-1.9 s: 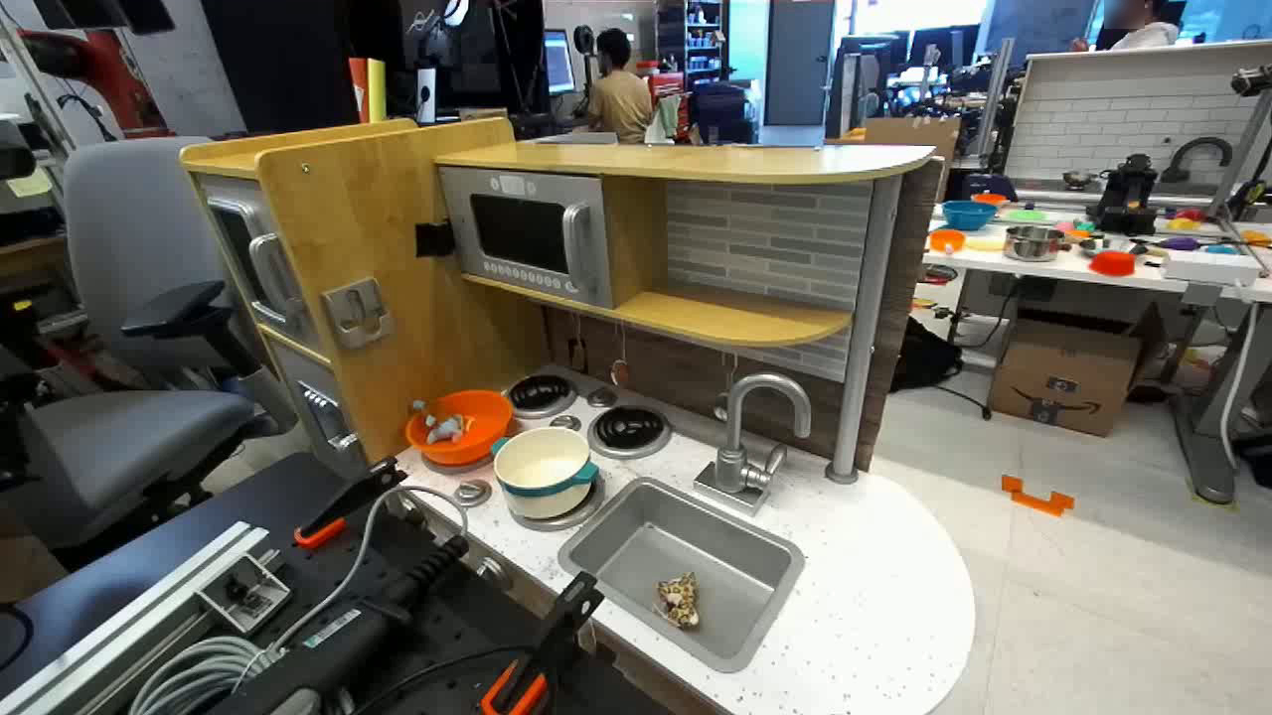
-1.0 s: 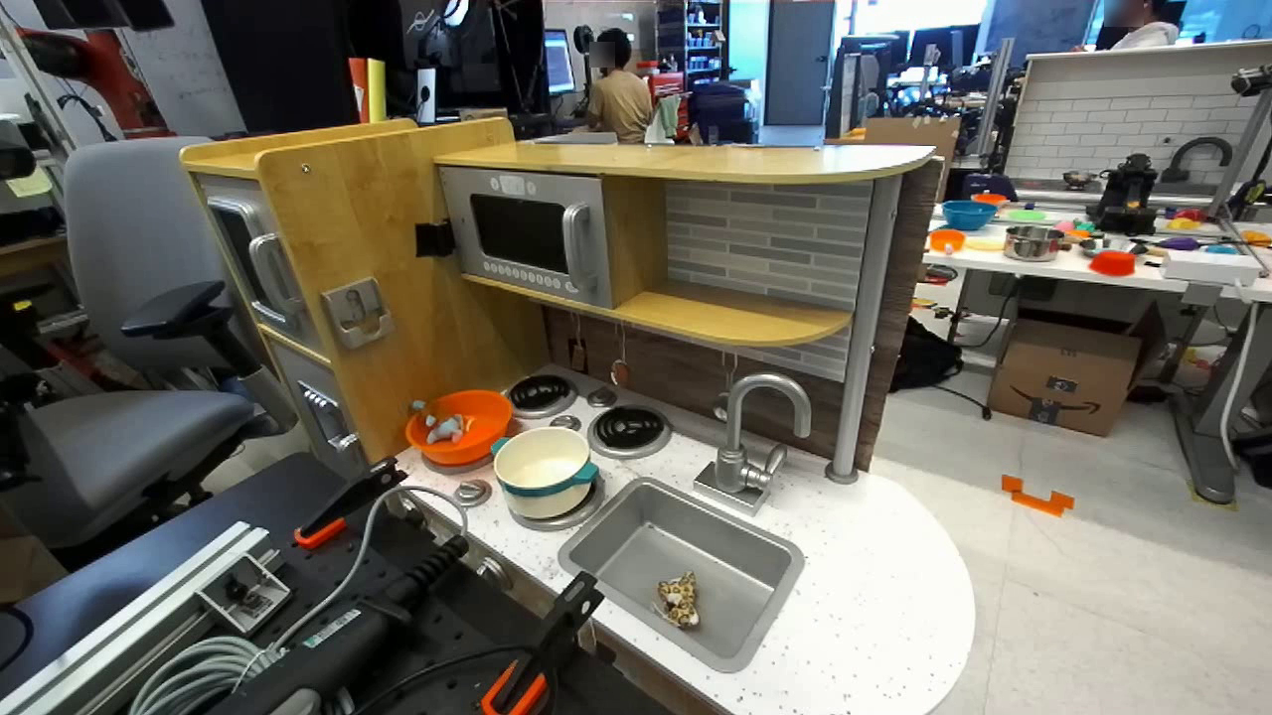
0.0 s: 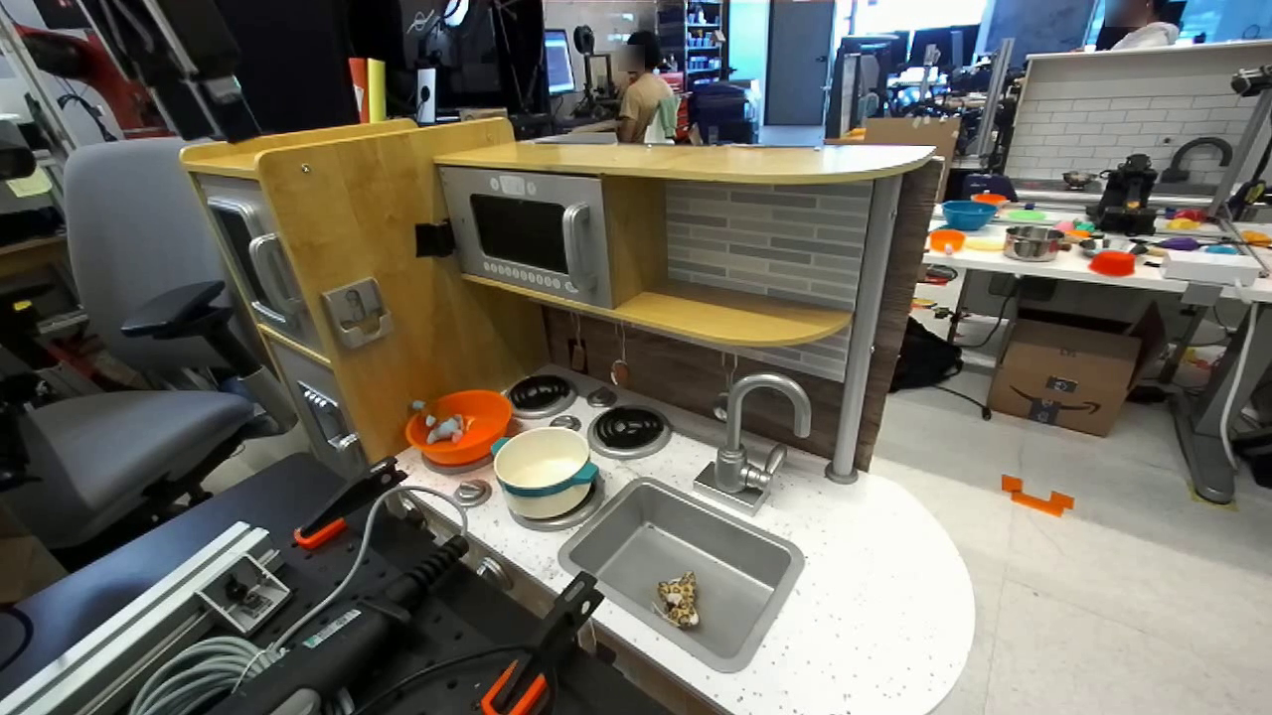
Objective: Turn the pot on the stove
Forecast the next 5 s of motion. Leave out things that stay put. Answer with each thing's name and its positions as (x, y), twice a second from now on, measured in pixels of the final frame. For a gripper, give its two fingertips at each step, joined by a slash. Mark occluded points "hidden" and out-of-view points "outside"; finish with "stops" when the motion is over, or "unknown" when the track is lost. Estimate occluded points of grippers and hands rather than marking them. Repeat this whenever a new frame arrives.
teal and cream pot: (545, 473) (545, 473) (545, 473) (545, 473) (545, 473) (545, 473) (545, 473) (545, 471) (551, 446) (547, 420) (528, 412)
gripper: (243, 135)/(202, 134) (372, 240)/(320, 244) (441, 307)/(383, 318) (493, 373)/(433, 384) (525, 404)/(465, 419) (519, 447)/(457, 466) (532, 458)/(470, 481) (524, 483)/(477, 502) (517, 491)/(507, 496) (528, 446)/(526, 448) (502, 448)/(500, 450)

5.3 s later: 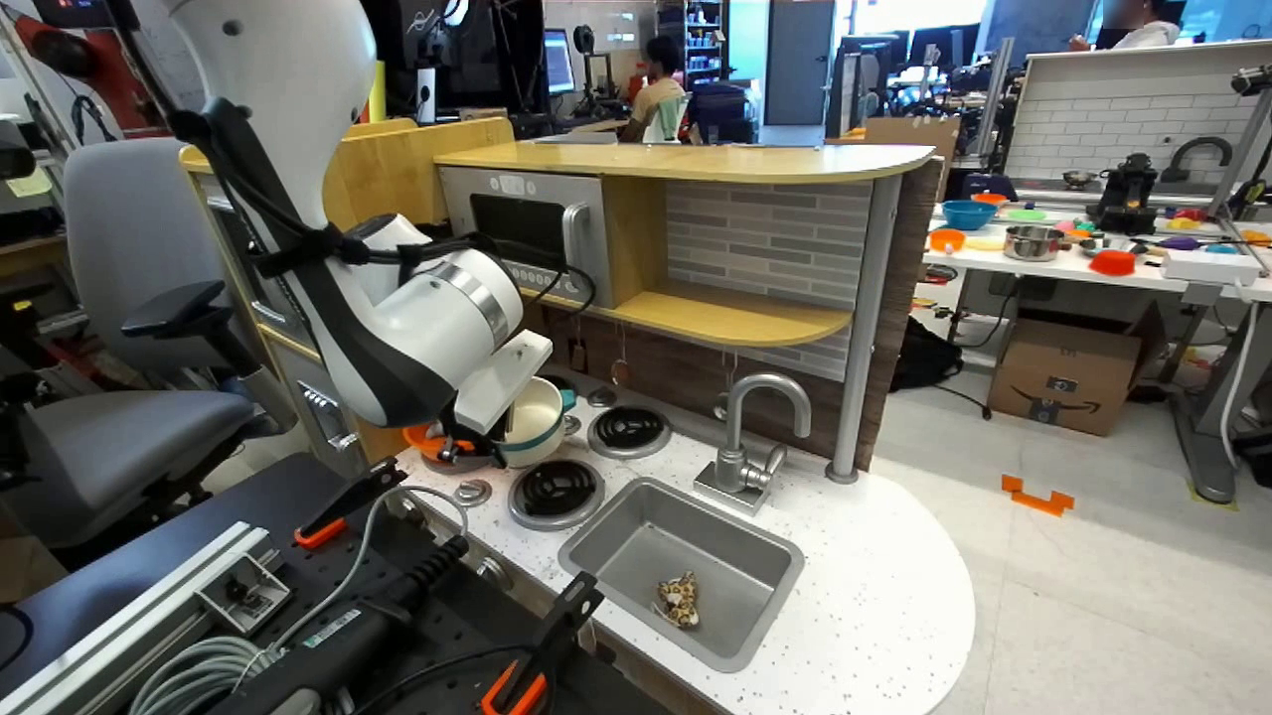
teal and cream pot: (521, 421) (518, 440) (512, 462) (519, 477) (533, 485) (540, 485) stops
gripper: (502, 460)/(501, 462) (515, 481)/(513, 484) (504, 505)/(503, 508) (518, 519)/(518, 522) (532, 520)/(531, 523) (538, 528)/(535, 542) (540, 478)/(522, 523) (545, 389)/(511, 443) (513, 419)/(451, 473) (462, 433)/(379, 469) (442, 403)/(367, 413)

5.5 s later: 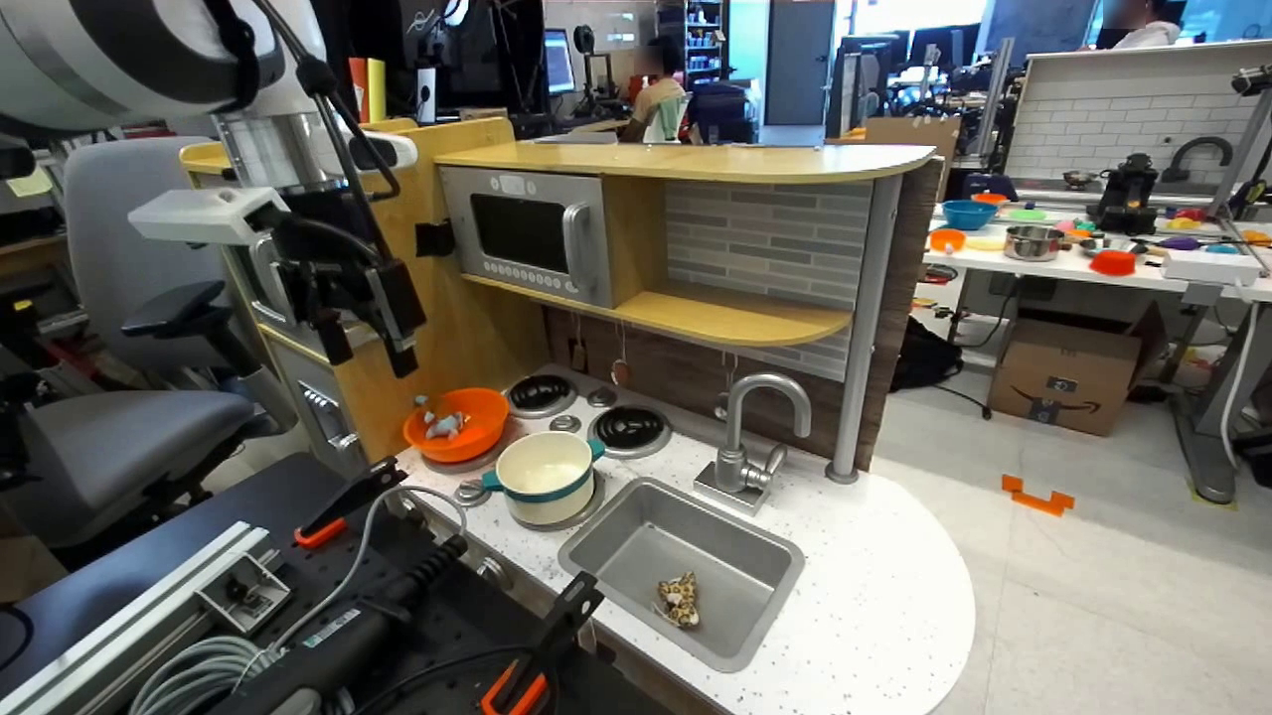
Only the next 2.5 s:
gripper: (406, 369)/(347, 359) (397, 325)/(353, 310) (392, 304)/(352, 291) (379, 316)/(337, 307) stops

